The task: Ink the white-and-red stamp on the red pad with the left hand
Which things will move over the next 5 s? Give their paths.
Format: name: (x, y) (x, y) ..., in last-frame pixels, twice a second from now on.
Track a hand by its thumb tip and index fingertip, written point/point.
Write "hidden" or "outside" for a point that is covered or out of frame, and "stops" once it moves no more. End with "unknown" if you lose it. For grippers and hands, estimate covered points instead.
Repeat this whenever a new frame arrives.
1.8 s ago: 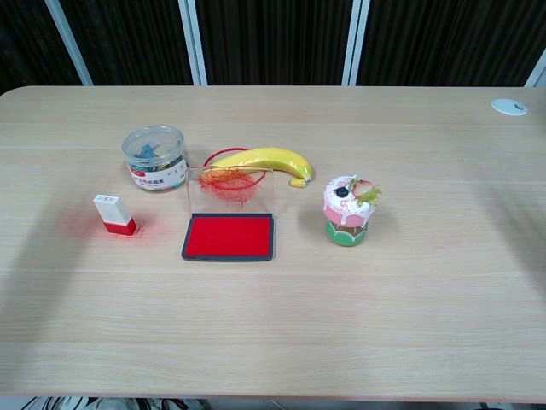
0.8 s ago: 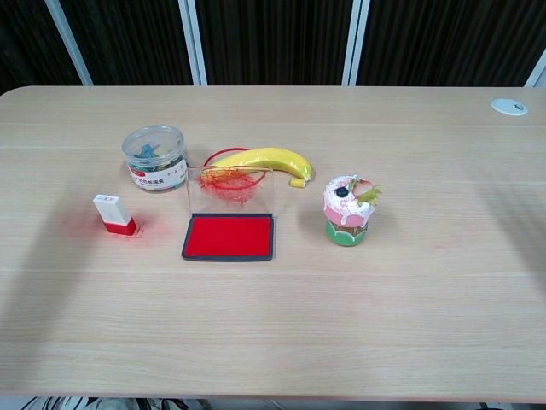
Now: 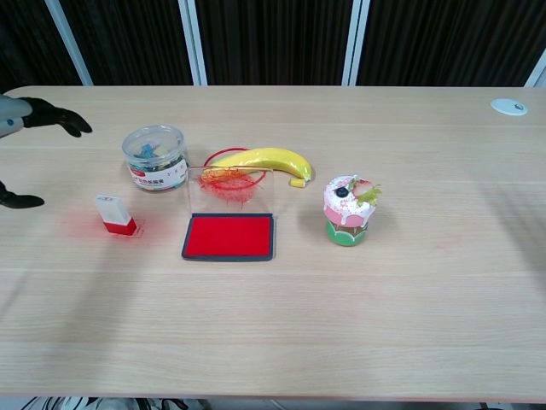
white-and-red stamp: (115, 215) (115, 215) (115, 215) (115, 215) (115, 216) (113, 218) (112, 216) (122, 199) (159, 200) (190, 207) (215, 214)
left robot hand: (42, 202)/(90, 131) (75, 211)/(112, 163) (103, 220)/(128, 193) (107, 226)/(125, 206) (106, 223)/(121, 208) (107, 220)/(118, 209) (110, 215)/(119, 205) (119, 199)/(129, 189) (158, 200)/(167, 189) (191, 207)/(200, 196) (217, 215)/(227, 204)

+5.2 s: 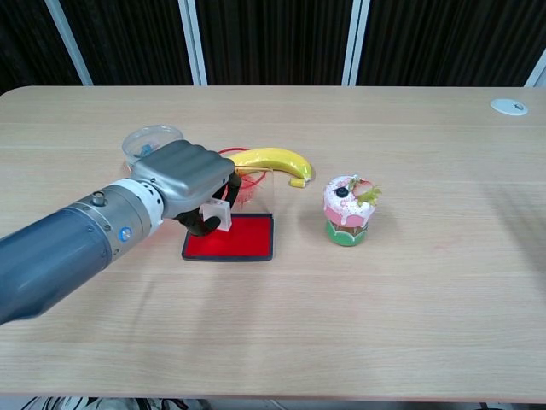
white-and-red stamp: (217, 220) (216, 223) (217, 223) (217, 223) (215, 227) (214, 228) (213, 222) (212, 198) (149, 191) (121, 195) (124, 207)
left robot hand: (218, 220)/(228, 208) (218, 224)/(228, 212) (218, 224)/(229, 212) (219, 224)/(229, 213) (217, 229)/(227, 216) (215, 231)/(226, 218) (215, 226)/(225, 213) (213, 202)/(223, 189) (150, 194)/(160, 181) (123, 198)/(132, 186) (125, 210)/(135, 198)

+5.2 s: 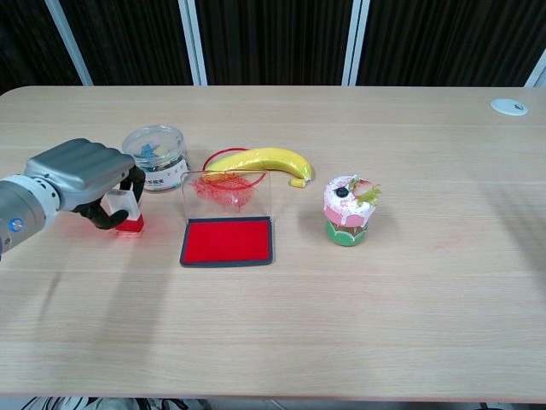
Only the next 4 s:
left robot hand: (126, 214)/(136, 202) (125, 215)/(134, 203) (123, 217)/(131, 205) (121, 220)/(131, 209) (118, 227)/(134, 206) (104, 228)/(137, 174) (90, 218)/(132, 140) outside outside

